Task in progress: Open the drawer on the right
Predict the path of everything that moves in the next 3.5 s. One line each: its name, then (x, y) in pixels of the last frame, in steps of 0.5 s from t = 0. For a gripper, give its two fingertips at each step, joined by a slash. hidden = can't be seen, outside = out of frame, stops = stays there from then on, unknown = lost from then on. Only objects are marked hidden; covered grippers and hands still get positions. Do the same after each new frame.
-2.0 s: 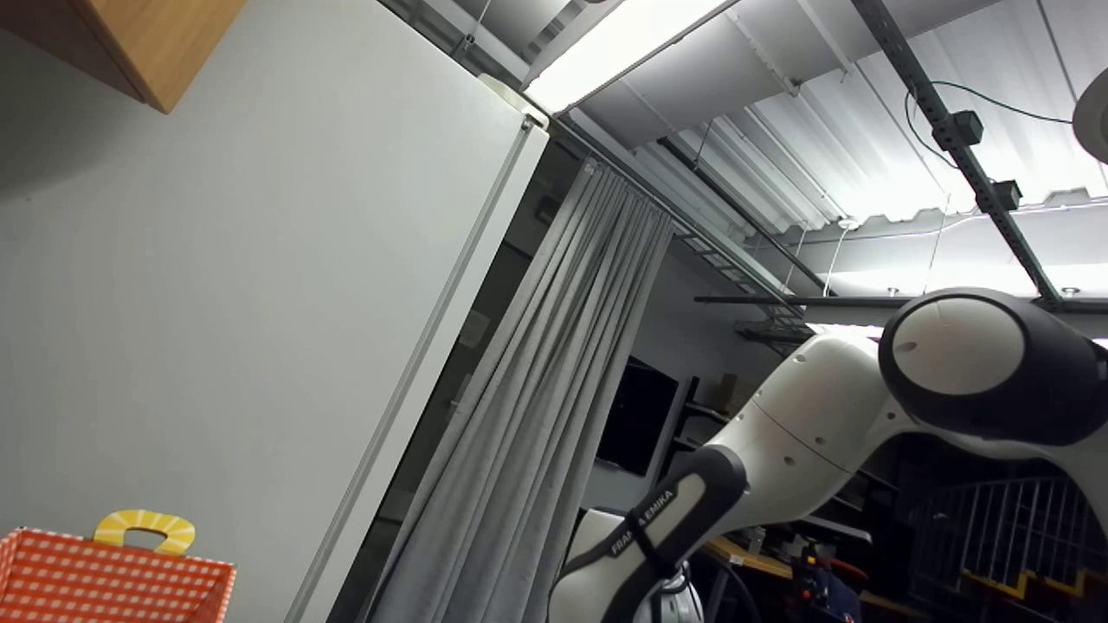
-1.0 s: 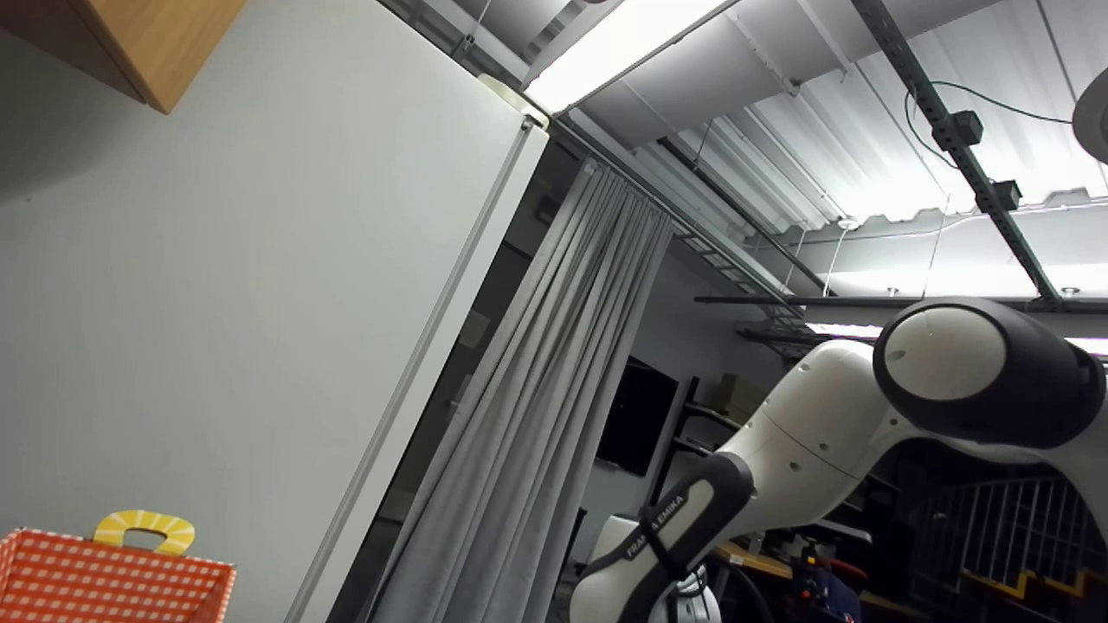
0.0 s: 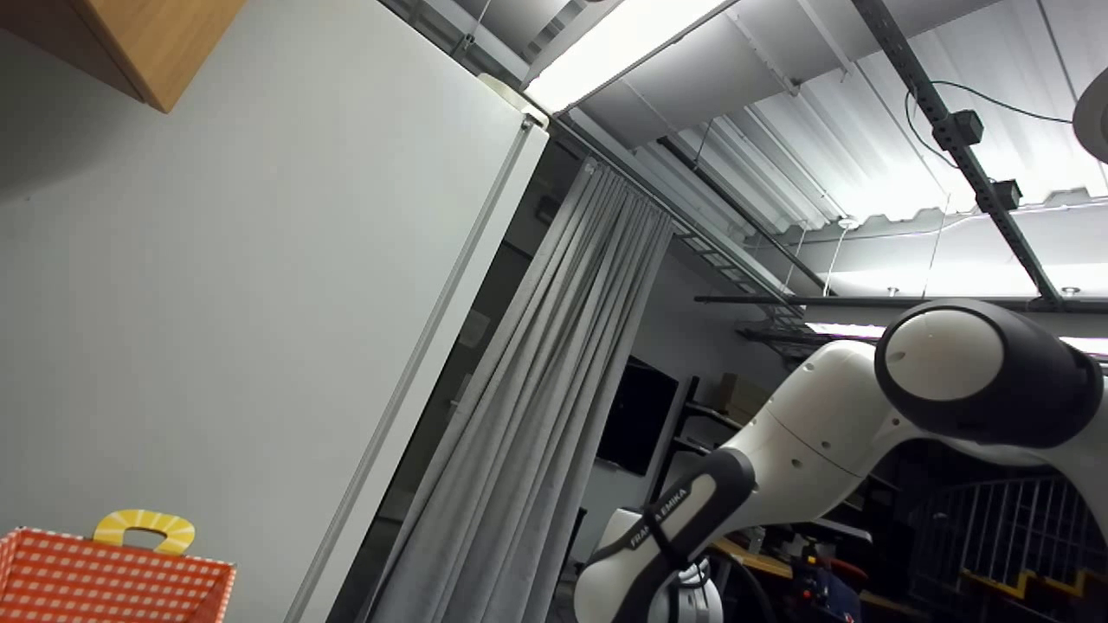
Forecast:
gripper: outside outside outside (504, 592)/(503, 592) (527, 605)/(516, 596) (548, 608)/(521, 584) (555, 606)/(525, 578) (558, 608)/(528, 580)

